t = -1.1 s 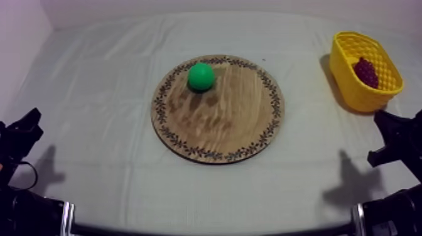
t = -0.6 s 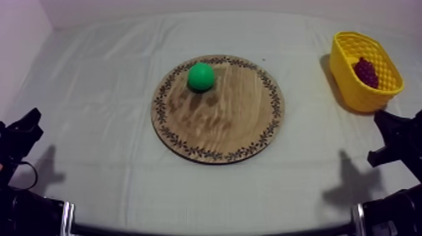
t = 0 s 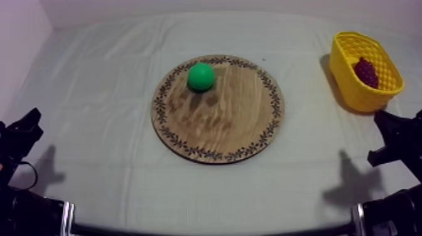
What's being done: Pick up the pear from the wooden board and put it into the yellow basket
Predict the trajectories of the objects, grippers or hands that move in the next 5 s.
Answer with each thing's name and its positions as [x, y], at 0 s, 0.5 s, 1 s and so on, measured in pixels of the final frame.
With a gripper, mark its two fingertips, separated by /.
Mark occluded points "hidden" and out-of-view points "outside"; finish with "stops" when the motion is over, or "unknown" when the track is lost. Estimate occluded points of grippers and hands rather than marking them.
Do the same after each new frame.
green pear: [201, 76] [201, 76] [201, 76] [201, 76] [201, 76] [201, 76] [201, 76] [201, 76] [201, 76] [201, 76] [207, 67]
robot's right gripper: [380, 117]/[380, 117] [380, 117]/[380, 117] [384, 81]/[384, 81] [329, 16]/[329, 16] outside [208, 18]/[208, 18] [206, 45]/[207, 45] [184, 53]/[226, 39] [186, 64]/[227, 51] [186, 77]/[223, 65] [190, 77]/[215, 69]

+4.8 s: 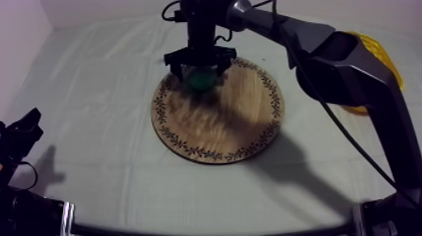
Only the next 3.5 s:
green pear: [201, 76] [215, 52] hidden hidden [379, 54] [356, 75] [357, 80] [358, 84]
robot's right gripper: [185, 79]/[220, 67] [196, 67]/[219, 59] [251, 3]/outside outside [367, 55]/[389, 53] [359, 59]/[392, 57] [375, 49]/[408, 47] [379, 96]/[396, 92]

